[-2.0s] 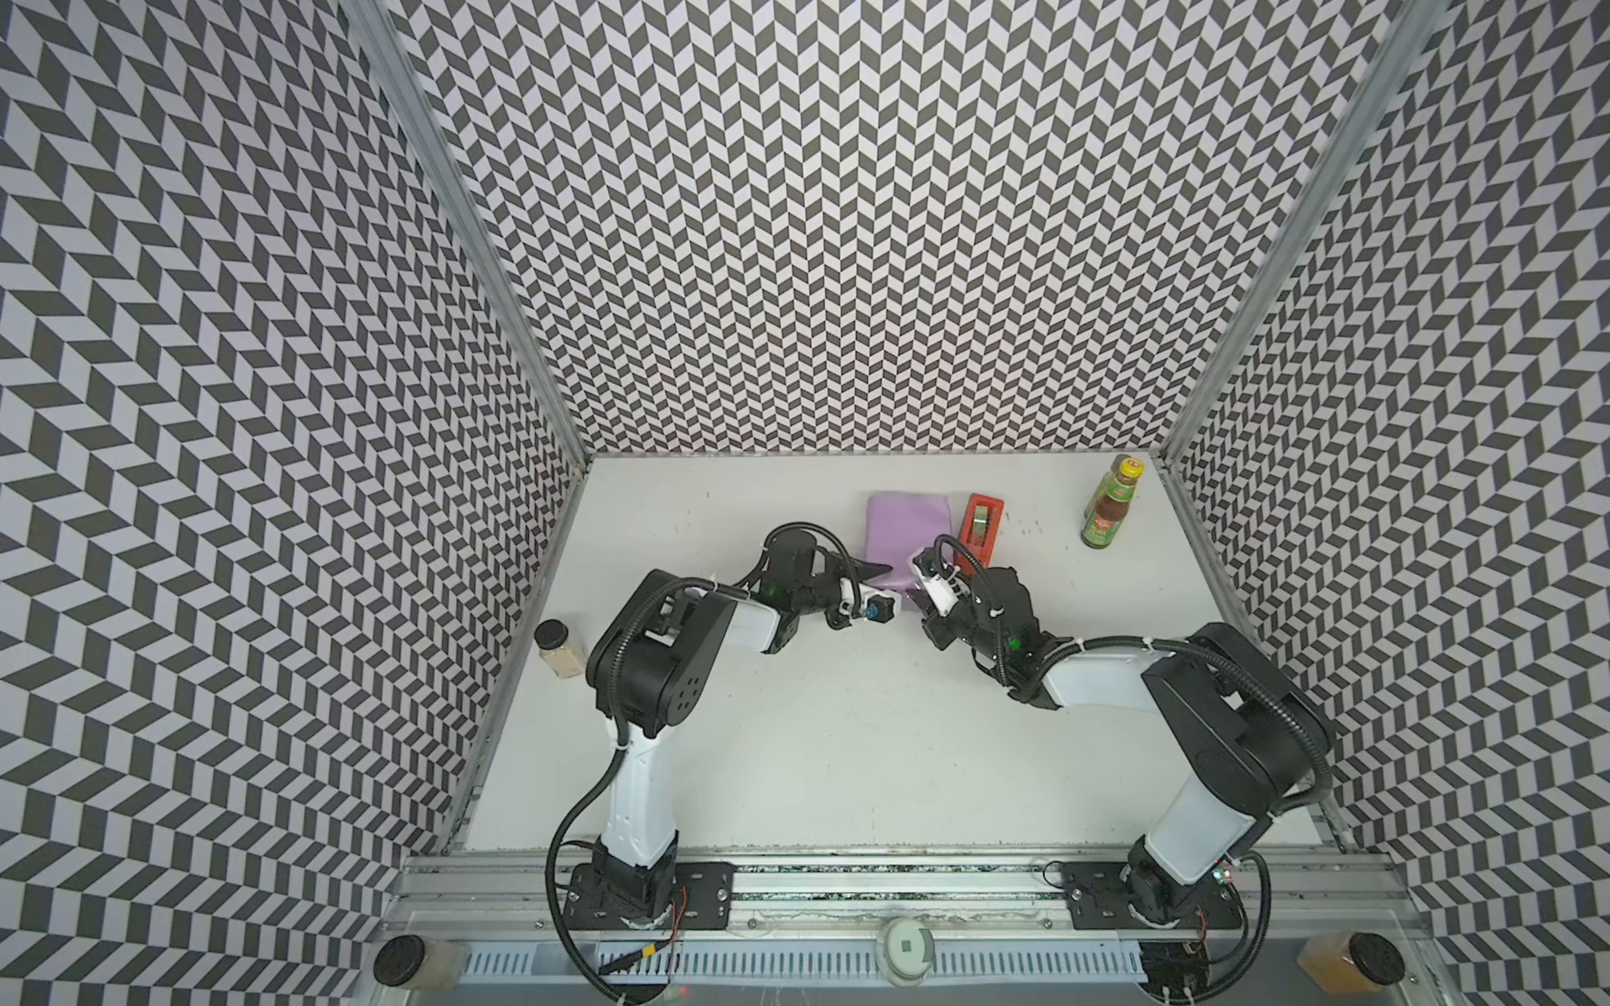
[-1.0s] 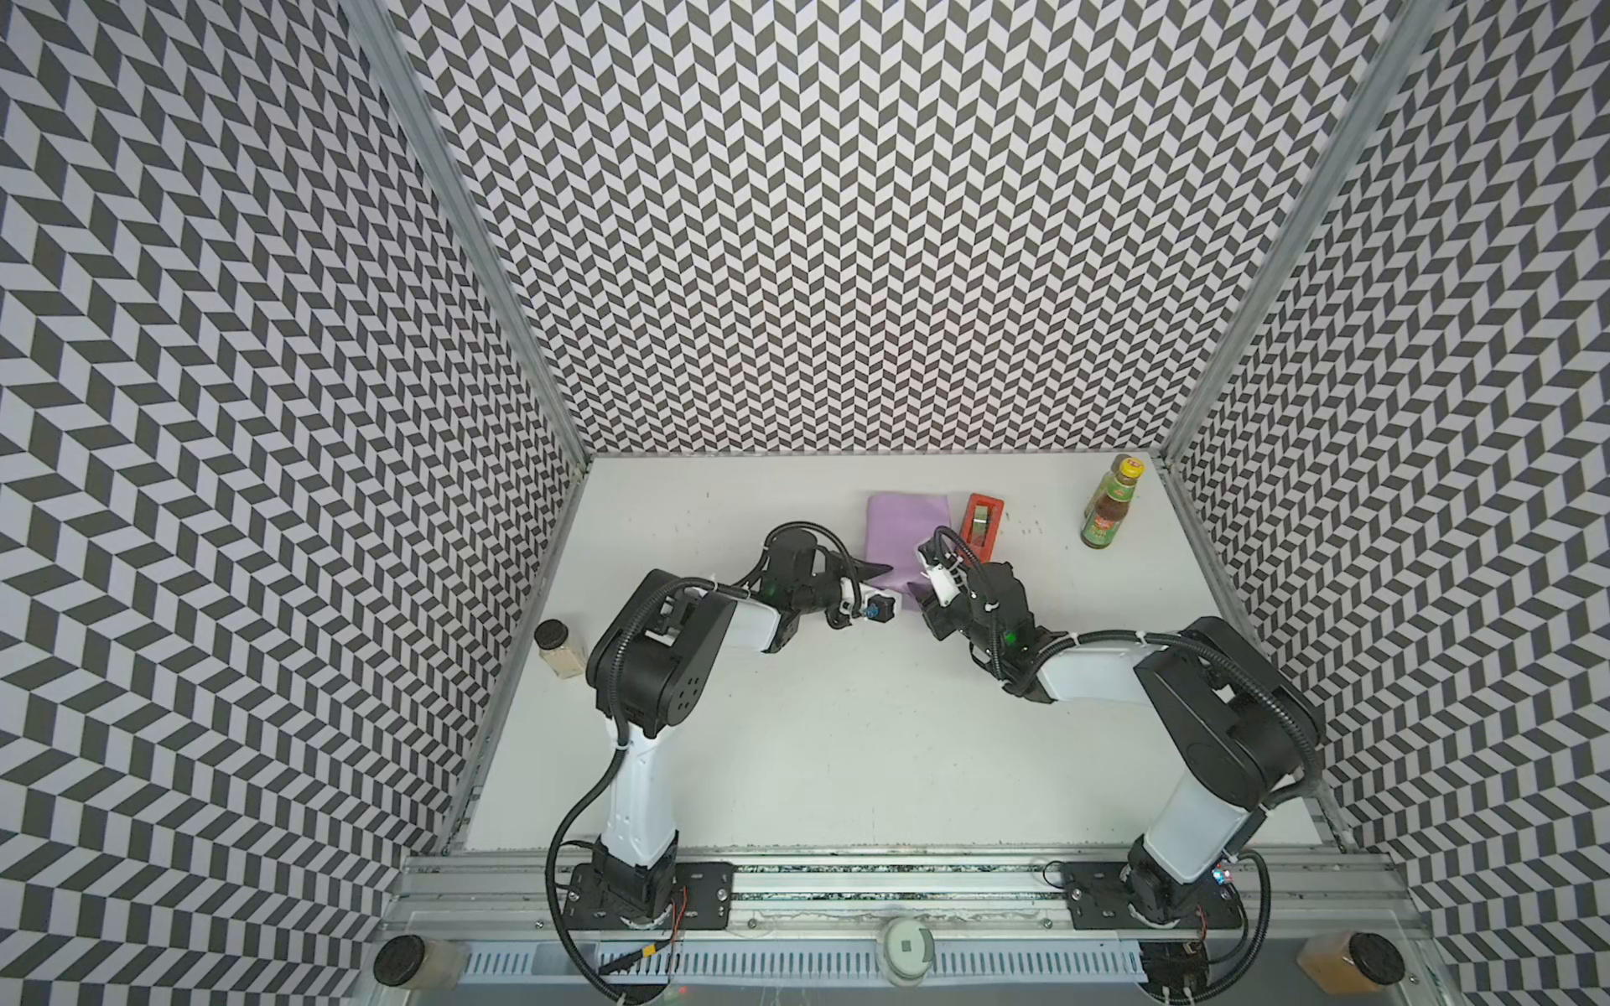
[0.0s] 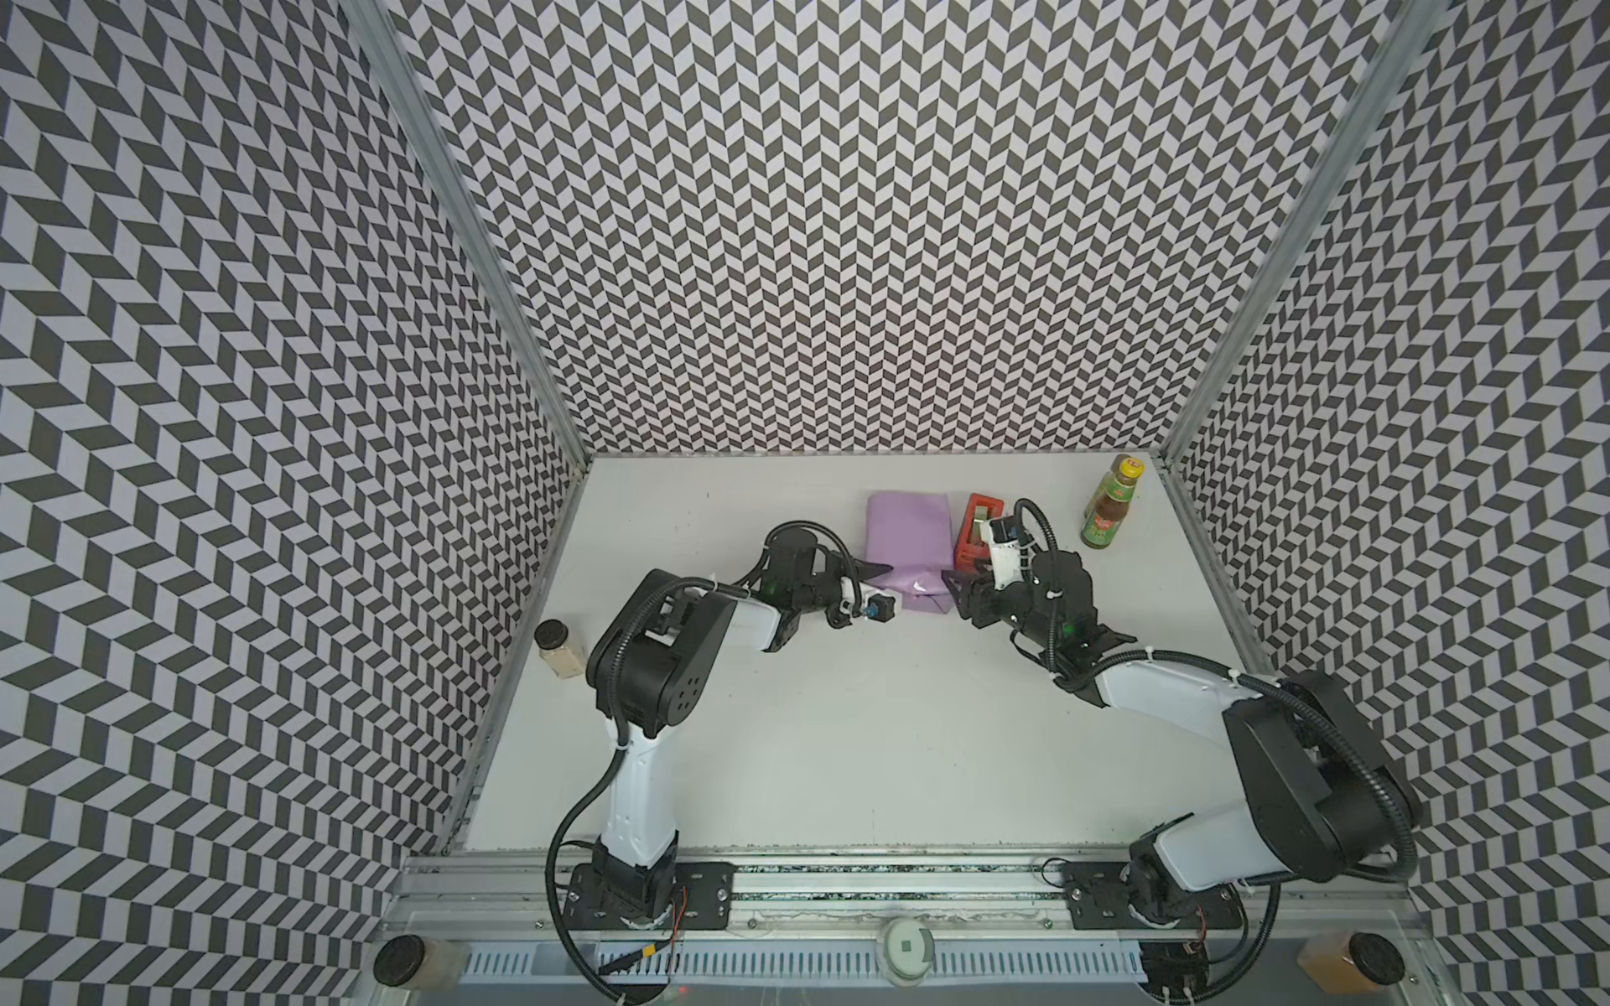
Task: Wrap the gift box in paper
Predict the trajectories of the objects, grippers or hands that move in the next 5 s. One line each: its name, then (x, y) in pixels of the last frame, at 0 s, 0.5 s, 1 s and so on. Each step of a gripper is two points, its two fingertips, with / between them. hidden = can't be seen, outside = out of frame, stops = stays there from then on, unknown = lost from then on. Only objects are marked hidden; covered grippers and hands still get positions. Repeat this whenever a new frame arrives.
robot's right gripper: (942, 573)/(973, 562) (946, 584)/(972, 578) (926, 566)/(944, 567) (916, 563)/(931, 563) (914, 563)/(929, 564) (926, 557)/(942, 558) (907, 579)/(923, 578) (967, 542)/(983, 545) (960, 557)/(978, 560) (972, 546)/(987, 553) (968, 540)/(978, 547)

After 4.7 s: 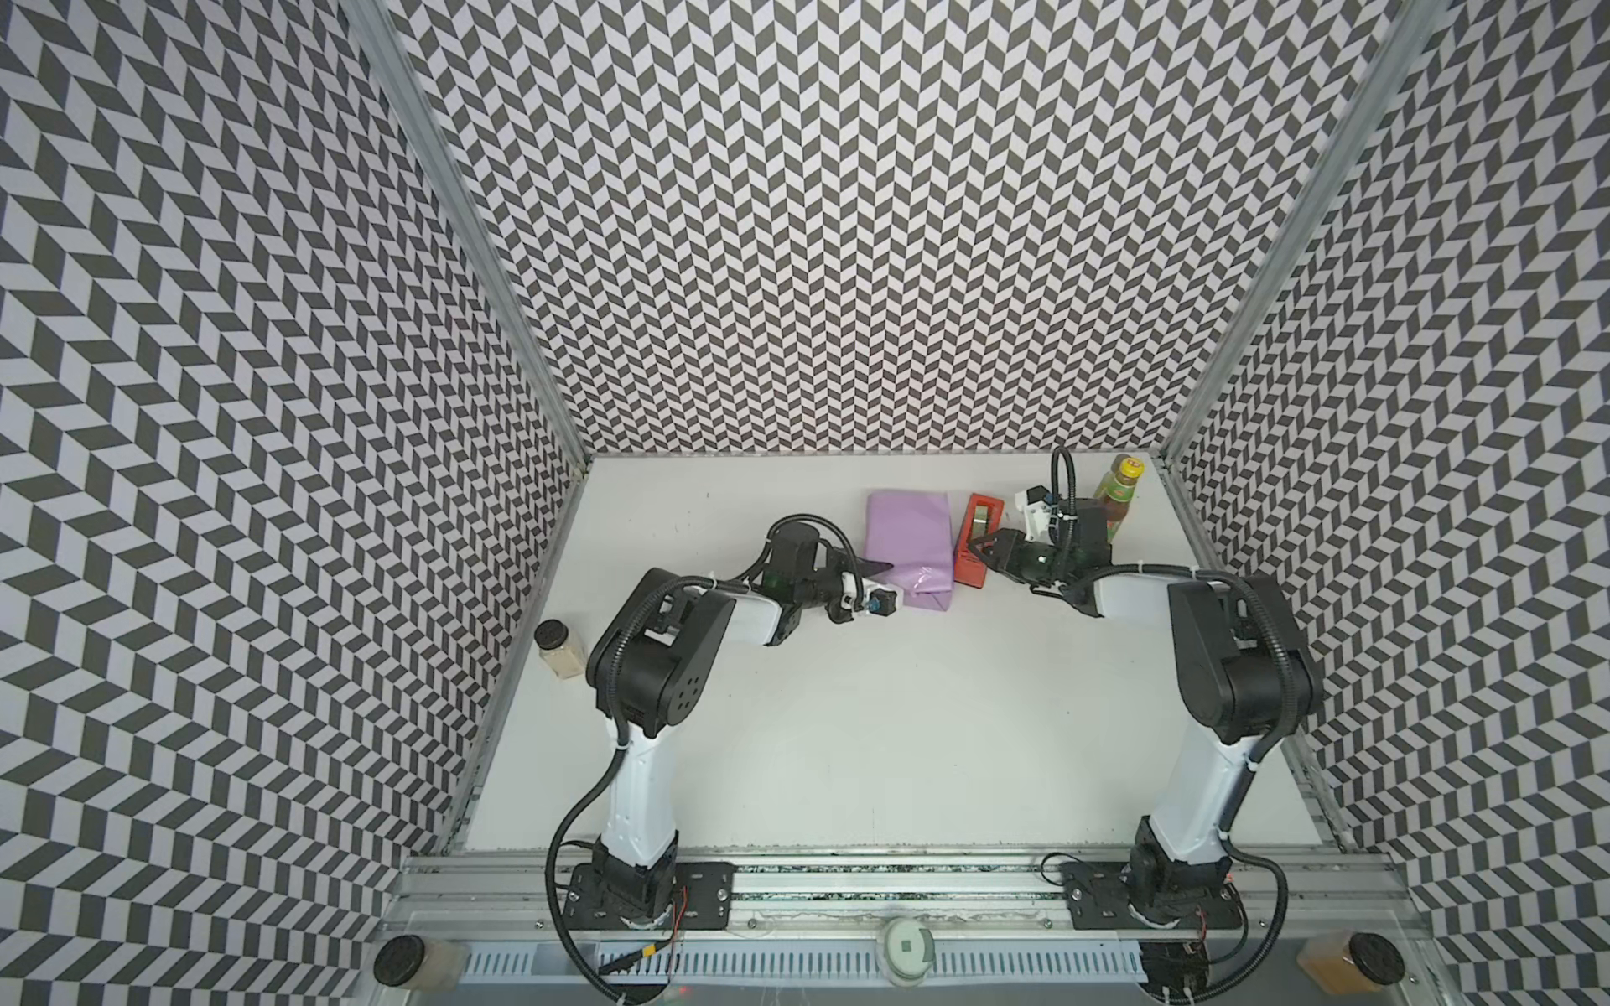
robot's right gripper: (971, 543)/(984, 550) (967, 538)/(972, 543) (970, 536)/(971, 537) (972, 534)/(972, 536) (966, 560)/(966, 562) (964, 576)/(965, 577) (966, 573)/(967, 575) (975, 596)/(977, 597) (919, 596)/(920, 595) (902, 603)/(903, 602) (898, 597)/(899, 595)

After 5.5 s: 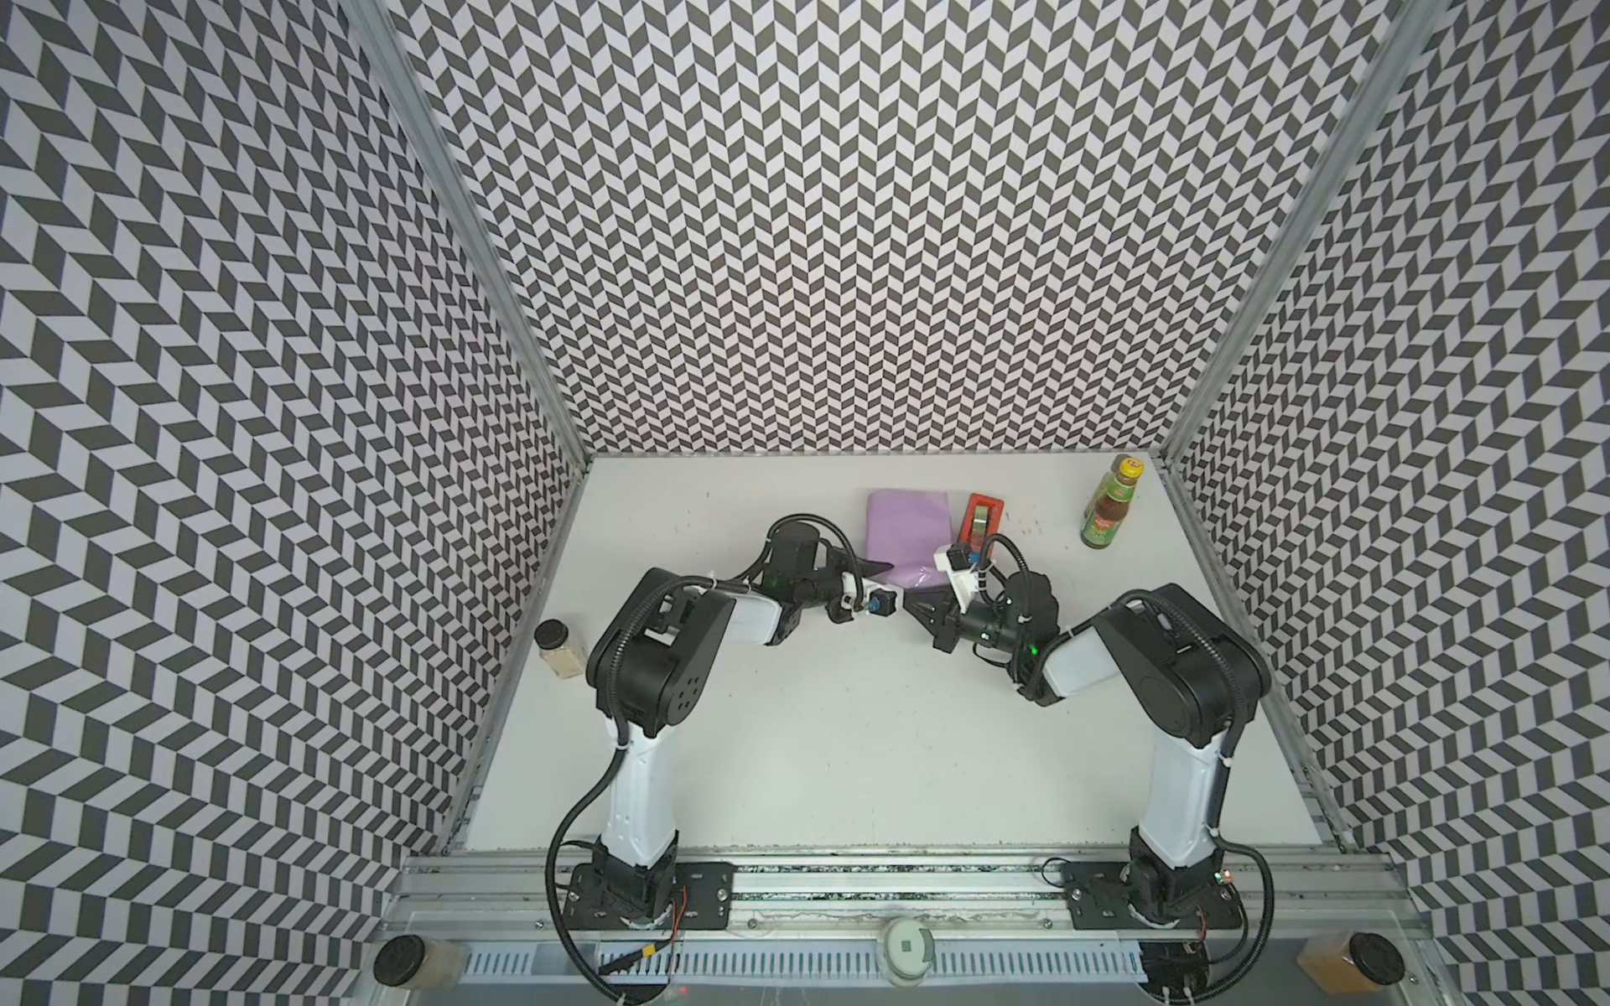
robot's right gripper: (898, 599)/(899, 597) (906, 586)/(907, 585) (900, 577)/(901, 577) (904, 586)/(904, 587) (905, 583)/(907, 586) (905, 580)/(909, 588) (911, 584)/(916, 593) (922, 607)/(922, 607) (915, 657)/(915, 654) (901, 693)/(903, 664) (901, 679)/(907, 651)

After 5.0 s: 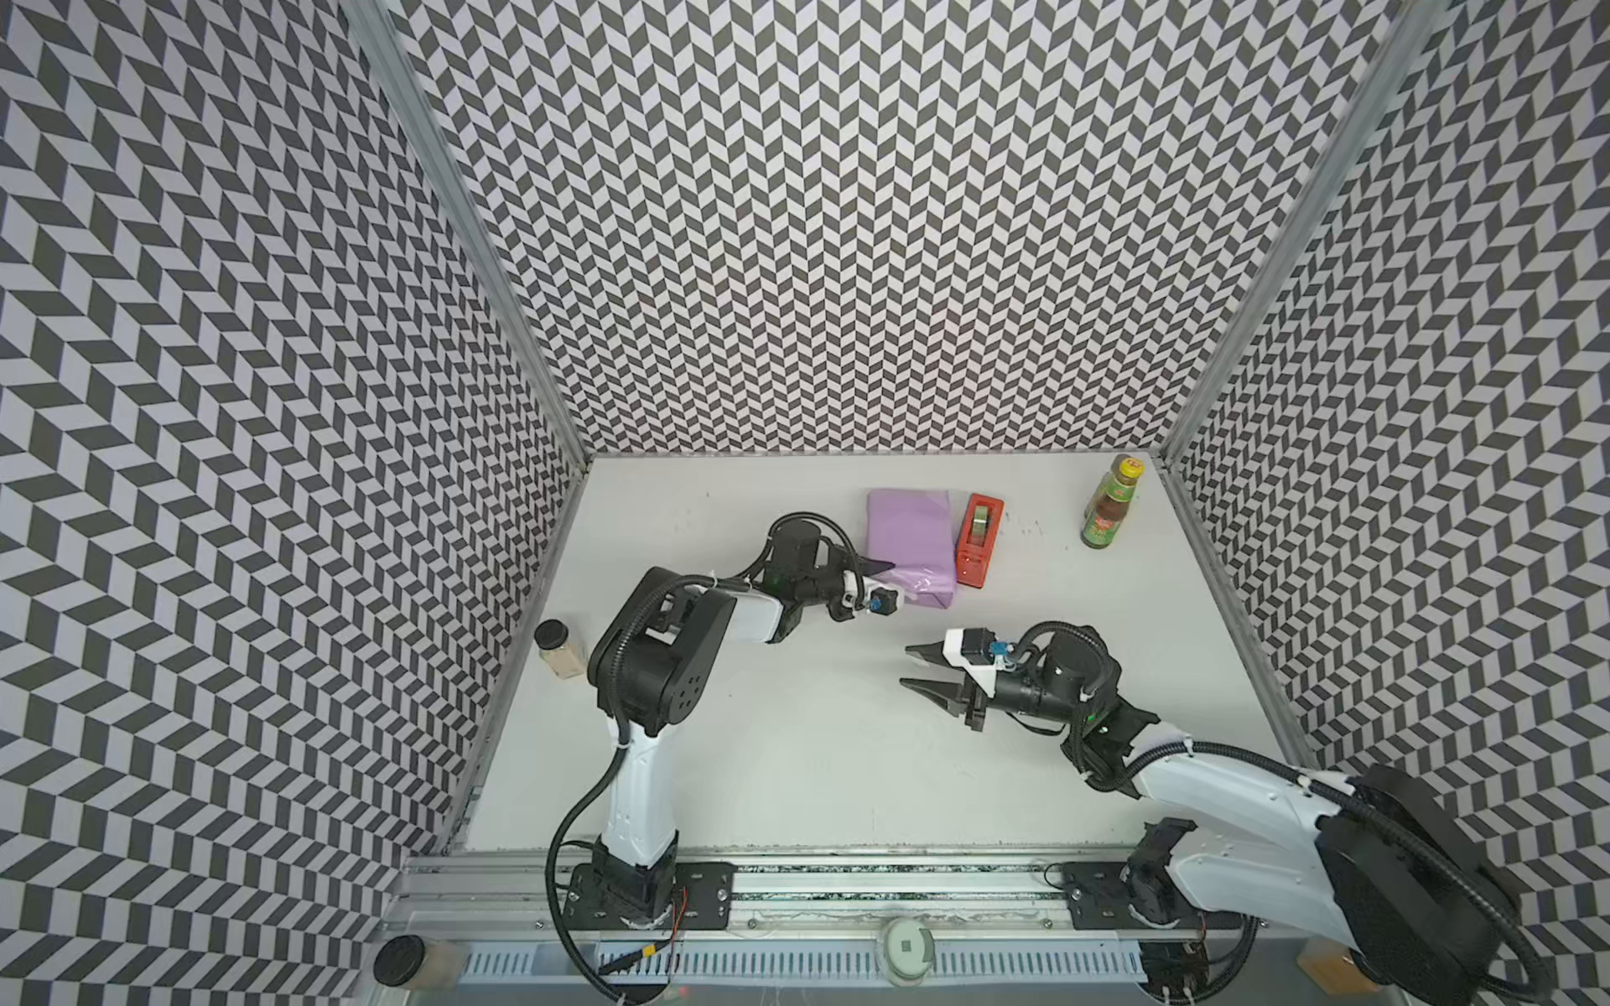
robot's right gripper: (901, 679)/(907, 651) (911, 629)/(922, 604) (907, 612)/(915, 595) (894, 594)/(903, 576) (892, 578)/(903, 564) (891, 571)/(904, 559) (900, 560)/(918, 548) (926, 549)/(946, 537) (934, 562)/(957, 549) (940, 578)/(966, 570) (939, 626)/(948, 629)

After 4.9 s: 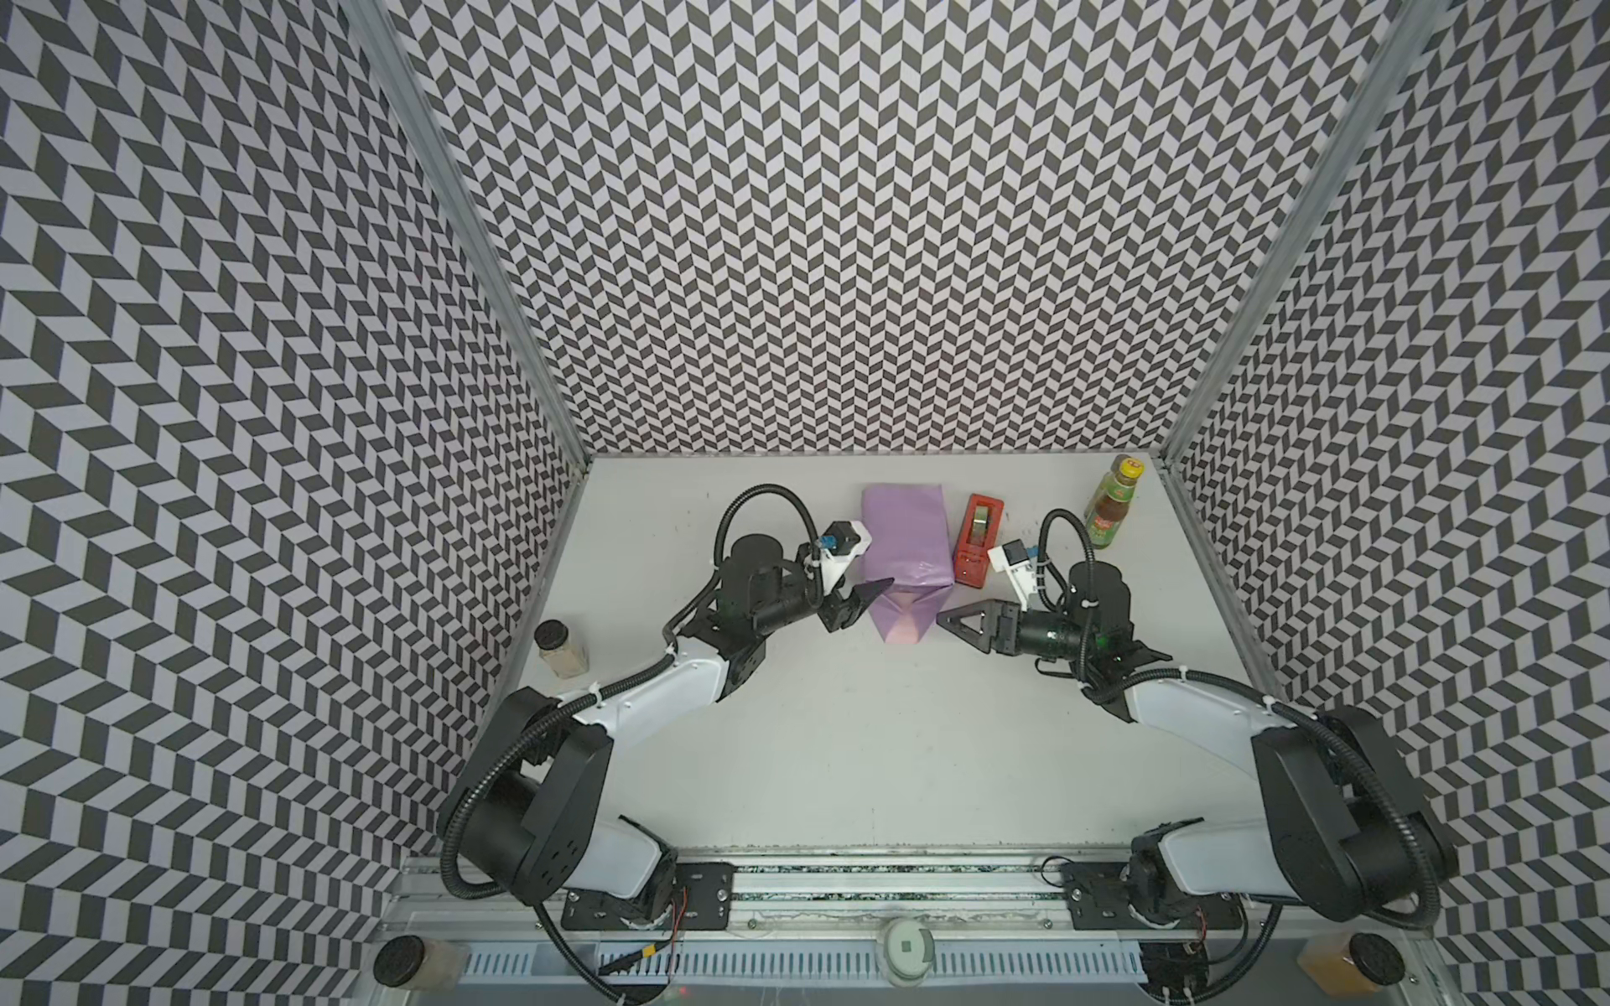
gift box wrapped in purple paper: (906, 553) (906, 553) (906, 553) (906, 553) (906, 553) (894, 574) (880, 602) (870, 626) stops
robot's left gripper: (867, 545)/(890, 578) (852, 578)/(880, 588) (838, 547)/(873, 553) (840, 523)/(874, 514) (849, 537)/(877, 525) (855, 563)/(877, 550) (835, 615)/(858, 599) (791, 583)/(826, 570) (797, 549)/(833, 538) (818, 579)/(846, 565) (806, 563)/(839, 546)
robot's right gripper: (937, 617)/(950, 618) (946, 598)/(965, 602) (944, 598)/(978, 600) (921, 511)/(961, 513) (912, 516)/(951, 518) (897, 531)/(931, 532) (879, 591)/(910, 593) (913, 600)/(955, 592) (914, 601)/(951, 601) (883, 562)/(911, 566) (897, 564)/(932, 566)

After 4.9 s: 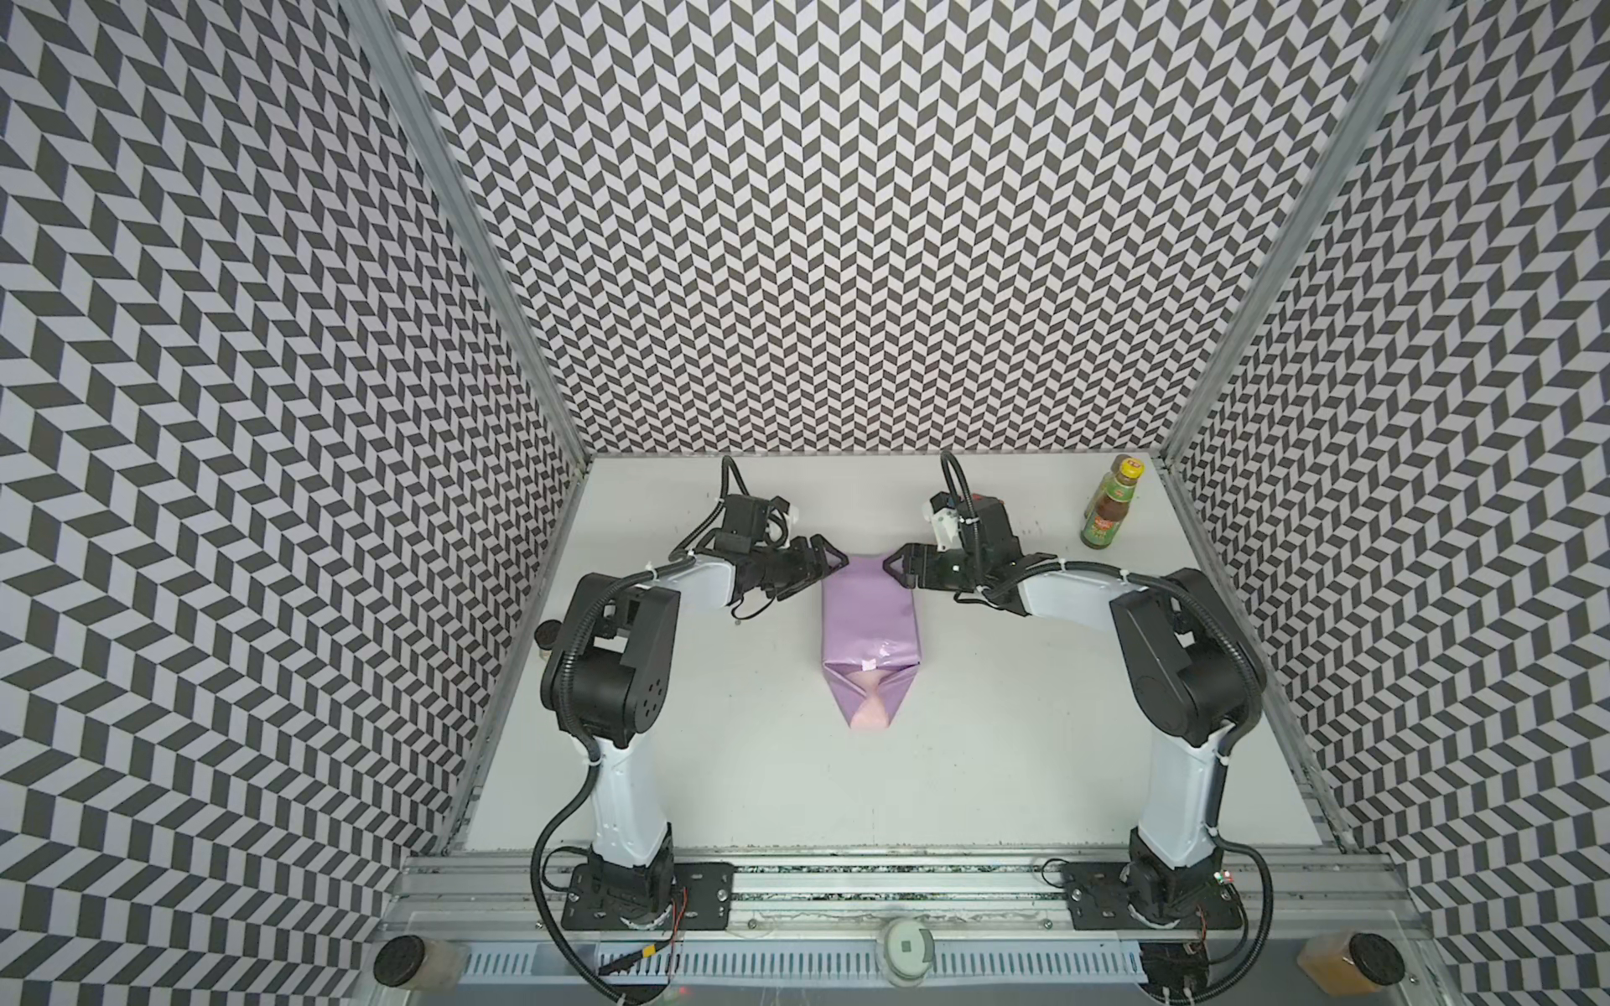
robot's left gripper: (815, 575)/(846, 558) (808, 550)/(845, 593) (860, 619)/(844, 682) (859, 634)/(839, 692) (861, 627)/(848, 671) (866, 626)/(857, 663) stops
robot's right gripper: (886, 562)/(918, 565) (942, 618)/(979, 614) (939, 627)/(973, 621) (934, 637)/(967, 633) (932, 641)/(964, 634) (912, 689)/(933, 652) (900, 753)/(911, 720) (909, 731)/(913, 707) (906, 702)/(908, 686) (897, 700)/(897, 696) (890, 702)/(891, 692)

